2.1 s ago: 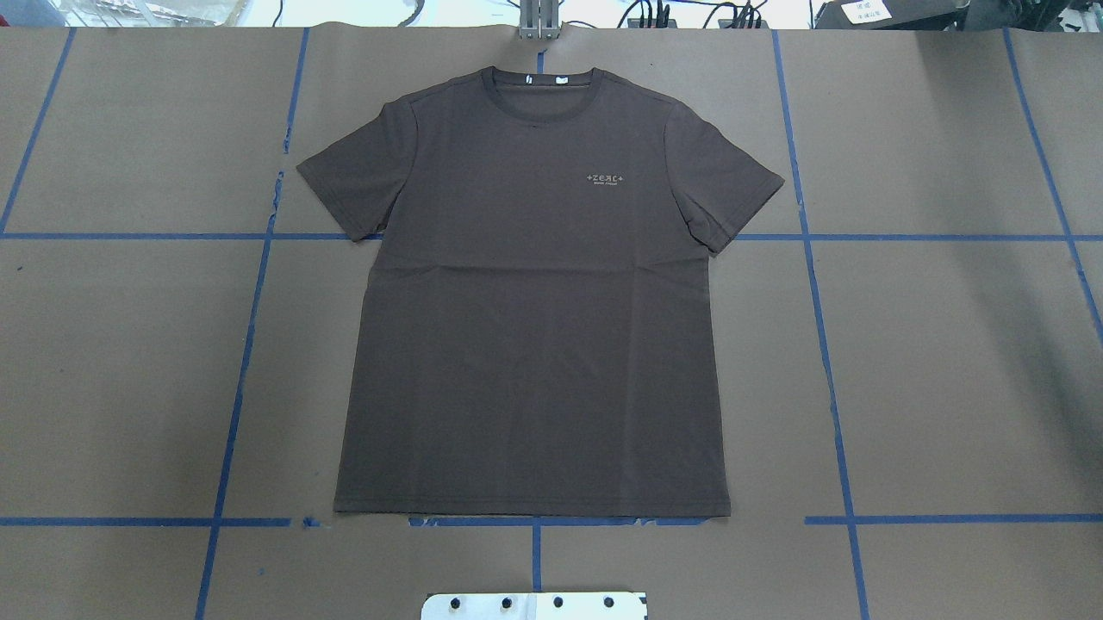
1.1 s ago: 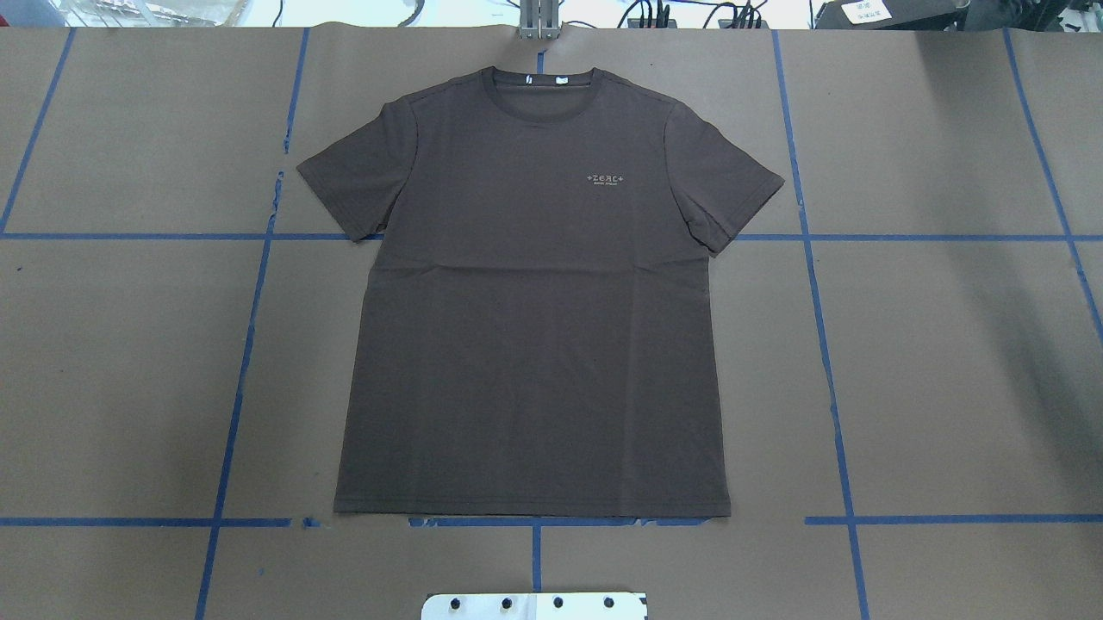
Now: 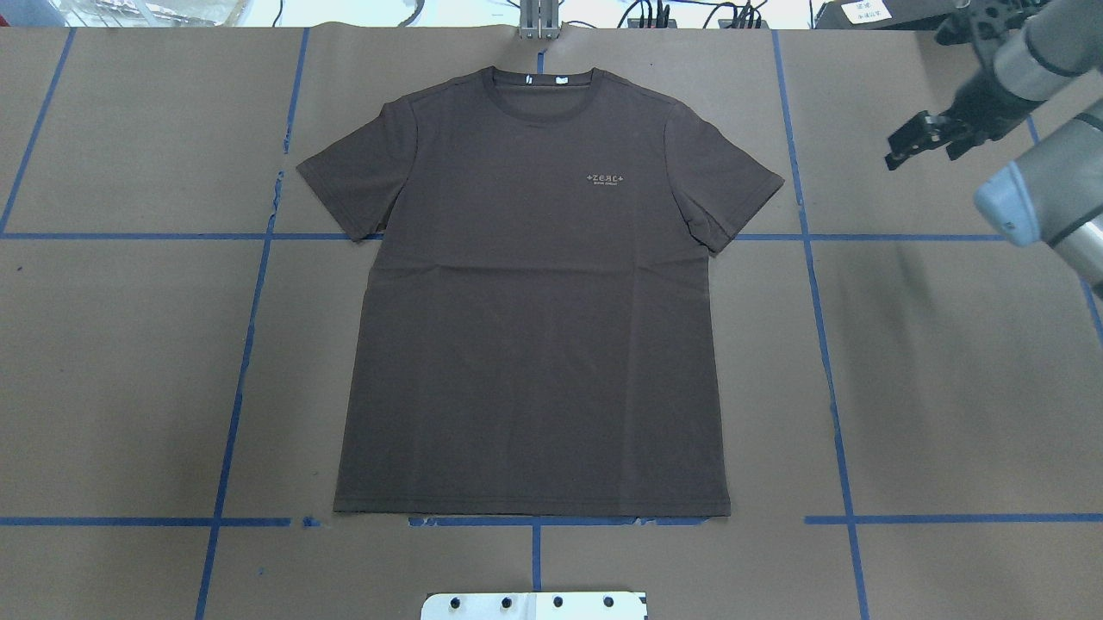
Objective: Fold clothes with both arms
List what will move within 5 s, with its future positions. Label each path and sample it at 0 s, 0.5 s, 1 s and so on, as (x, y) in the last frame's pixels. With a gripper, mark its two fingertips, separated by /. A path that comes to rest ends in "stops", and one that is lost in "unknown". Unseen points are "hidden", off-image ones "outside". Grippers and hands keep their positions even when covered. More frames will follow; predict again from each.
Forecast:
robot's left gripper: outside outside outside outside outside outside outside (179, 165)/(234, 164) (262, 156)/(309, 148) (286, 160)/(326, 154) (289, 167)/(326, 162)
robot's right gripper: (833, 162)/(891, 159) (774, 168)/(822, 180) (757, 179)/(799, 190) (768, 183)/(769, 183) (696, 159)/(697, 159) (614, 150)/(615, 151) (590, 126)/(624, 139) (722, 99)/(777, 128) (800, 104)/(855, 129) (807, 109)/(863, 134) (807, 109)/(862, 134)

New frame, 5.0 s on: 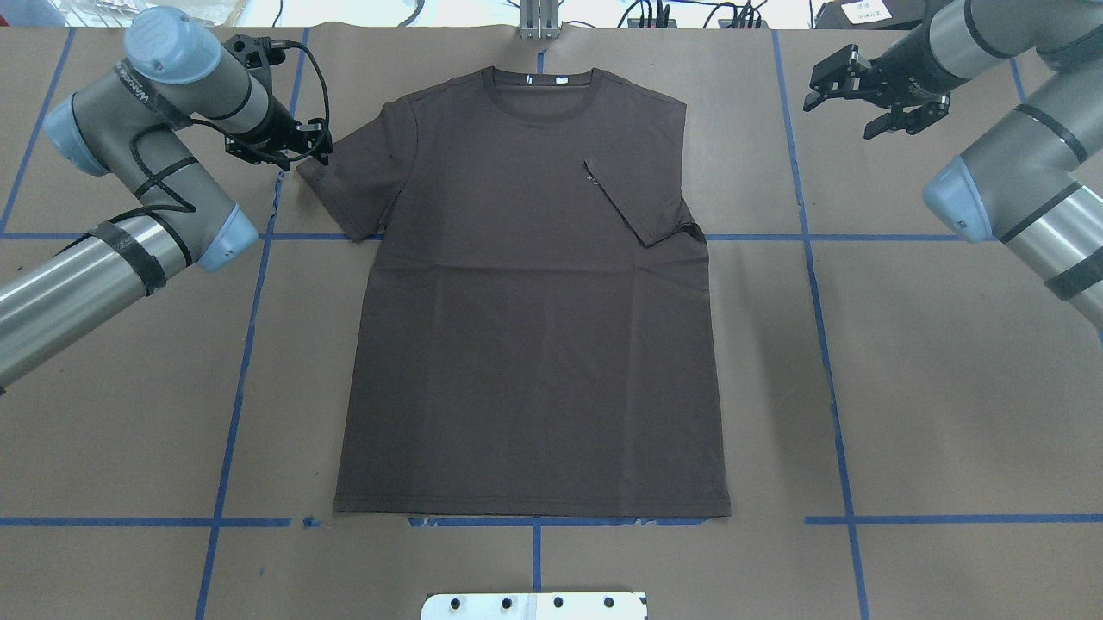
robot's left gripper: (289, 166)/(326, 161) (291, 168)/(322, 164) (295, 170)/(319, 167) (312, 168)/(313, 168) (390, 149)/(391, 148) (455, 160)/(456, 160) (495, 200)/(531, 183) (449, 261)/(487, 245) (443, 272)/(479, 258) stops
robot's right gripper: (807, 109)/(862, 134) (807, 109)/(863, 135) (808, 109)/(863, 135) (809, 110)/(864, 136) (809, 110)/(864, 136) (806, 112)/(862, 137) (722, 173)/(776, 207) (650, 343)/(704, 383) (667, 443)/(713, 477) (706, 485)/(747, 514) (712, 505)/(748, 531)

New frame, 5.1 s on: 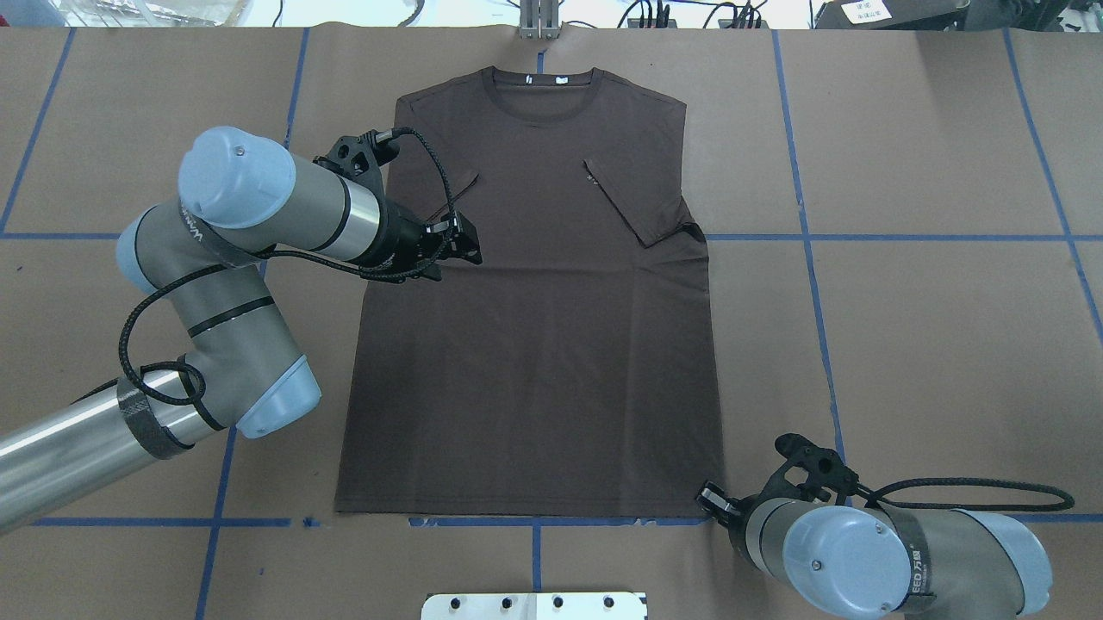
dark brown T-shirt: (536, 303) (536, 303) (536, 303) (536, 303) (536, 303) (536, 303) (538, 309) (541, 324) (542, 309) (539, 268) (535, 229)
robot's left gripper: (441, 272)/(479, 257) (435, 274)/(473, 258) (372, 359)/(412, 344) (339, 487)/(383, 471) (331, 509)/(375, 494) (335, 507)/(365, 497) (354, 503)/(355, 502) (365, 541)/(367, 541) (393, 436)/(395, 435) (377, 263)/(378, 263) (359, 176)/(361, 176)
robot's right gripper: (714, 508)/(744, 530) (725, 519)/(725, 519) (719, 503)/(719, 503) (718, 498)/(718, 498) (720, 497)/(720, 497) (720, 497)/(720, 497) (721, 497)/(721, 497) (750, 528)/(750, 528) (737, 444)/(737, 444) (711, 279)/(711, 279) (706, 183)/(706, 183)

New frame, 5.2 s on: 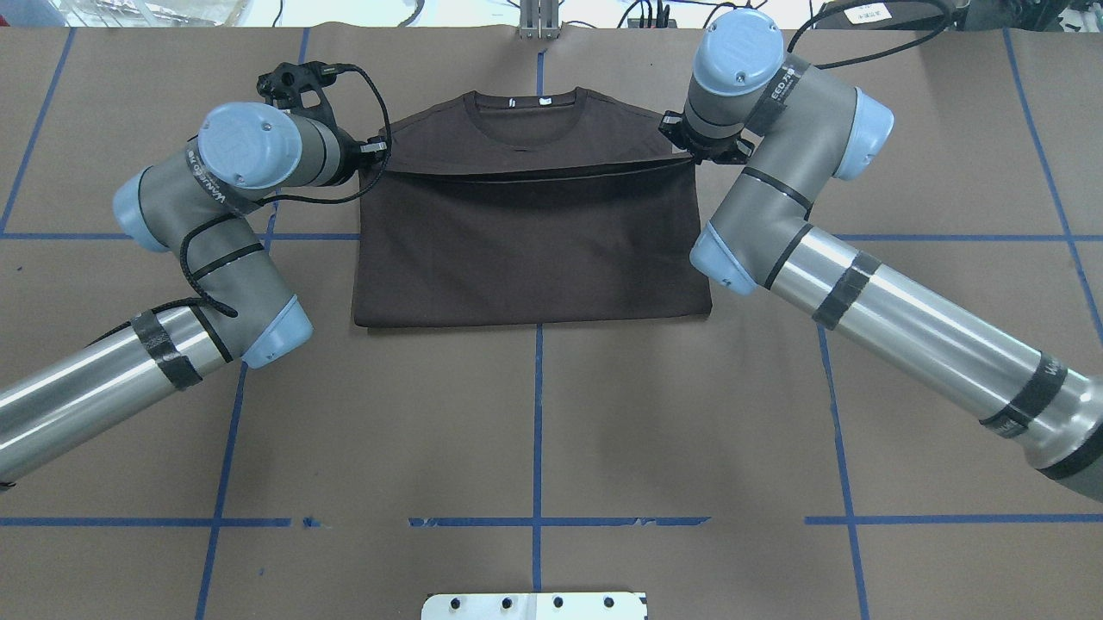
dark brown T-shirt: (533, 212) (533, 207) (532, 207) (531, 207) (531, 207) (531, 207) (531, 207) (531, 208) (568, 259) (625, 384) (630, 399)
robot's left gripper: (364, 162)/(365, 162) (362, 156)/(363, 155) (348, 159)/(370, 153) (349, 158)/(383, 146) (348, 161)/(383, 148) (346, 163)/(381, 150) (346, 163)/(381, 150) (347, 162)/(382, 149) (356, 156)/(391, 143) (380, 191)/(414, 173) (383, 308)/(419, 283)
robot's right gripper: (699, 162)/(699, 162) (689, 139)/(689, 139) (679, 128)/(687, 131) (674, 168)/(708, 184) (683, 264)/(723, 289) (682, 287)/(723, 313) (687, 286)/(709, 300) (696, 289)/(697, 290) (722, 376)/(723, 377) (739, 564)/(744, 566) (717, 437)/(778, 471)

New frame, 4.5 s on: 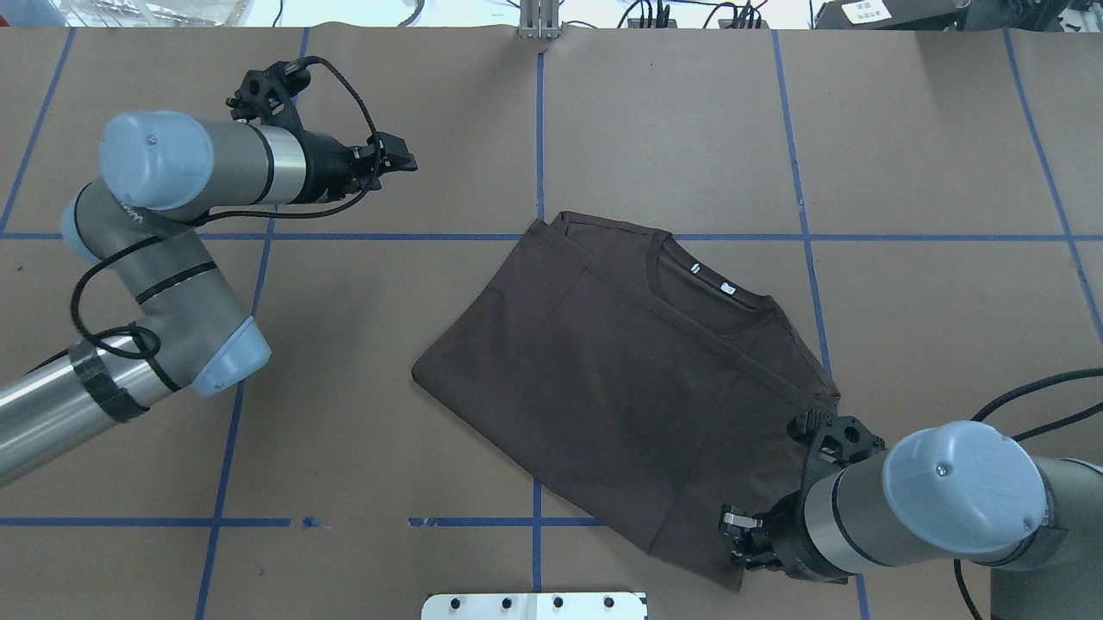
dark brown T-shirt: (629, 394) (630, 400) (631, 403) (631, 403) (631, 403) (631, 403) (621, 395) (593, 359) (557, 311) (538, 286) (539, 286)
robot's left gripper: (379, 200)/(413, 181) (386, 318)/(423, 293) (410, 403)/(450, 381) (419, 409)/(457, 389) (422, 394)/(456, 378) (428, 367)/(436, 363) (414, 325)/(415, 325) (414, 181)/(415, 181) (431, 116)/(438, 113) (424, 125)/(456, 109) (422, 131)/(454, 114)
robot's right gripper: (735, 561)/(747, 566) (719, 422)/(781, 458) (733, 285)/(794, 321) (738, 275)/(799, 309) (739, 275)/(800, 310) (738, 275)/(799, 308) (731, 263)/(792, 297) (713, 252)/(771, 286) (651, 260)/(705, 297) (592, 369)/(642, 407) (602, 413)/(640, 443)

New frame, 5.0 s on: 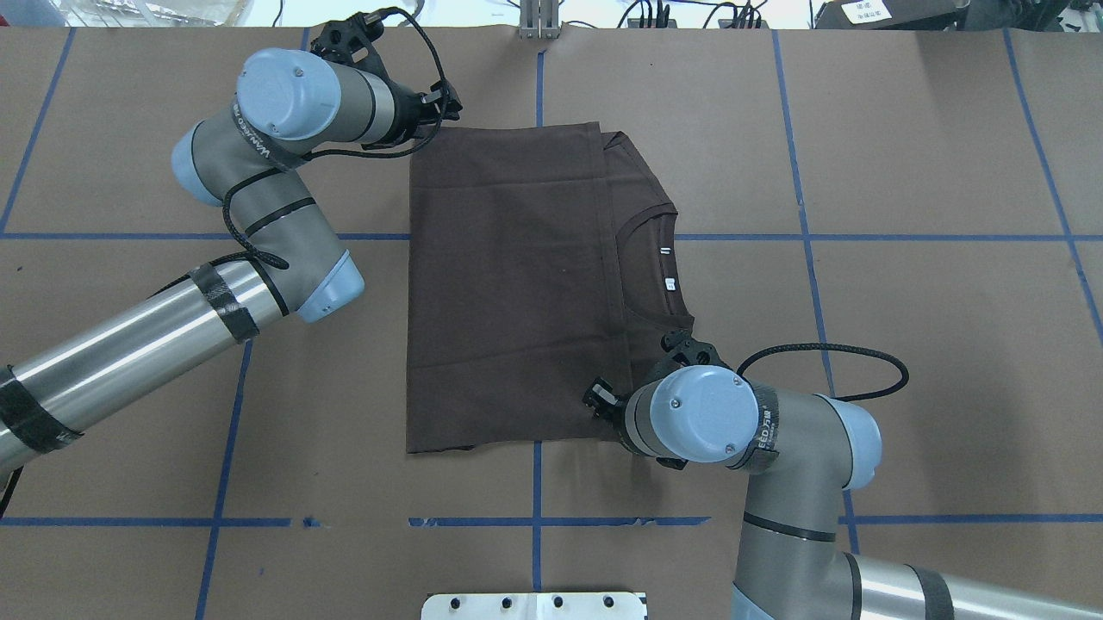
dark brown T-shirt: (539, 286) (539, 286) (539, 286) (539, 286) (539, 286) (544, 290) (545, 291) (545, 291) (545, 291) (548, 310) (552, 335)
robot's left gripper: (422, 130)/(454, 113) (423, 131)/(455, 114) (423, 132)/(455, 114) (420, 133)/(452, 116) (424, 182)/(456, 163) (413, 336)/(447, 312) (414, 447)/(449, 423) (410, 459)/(444, 437) (412, 459)/(443, 440) (431, 450)/(434, 448) (434, 462)/(436, 461)
robot's right gripper: (601, 412)/(639, 443) (611, 410)/(645, 437) (629, 418)/(649, 434) (634, 425)/(635, 426) (634, 421)/(635, 421) (644, 423)/(645, 424) (645, 424)/(645, 425) (646, 424)/(646, 424) (646, 424)/(646, 424) (648, 424)/(648, 424) (662, 446)/(662, 446)

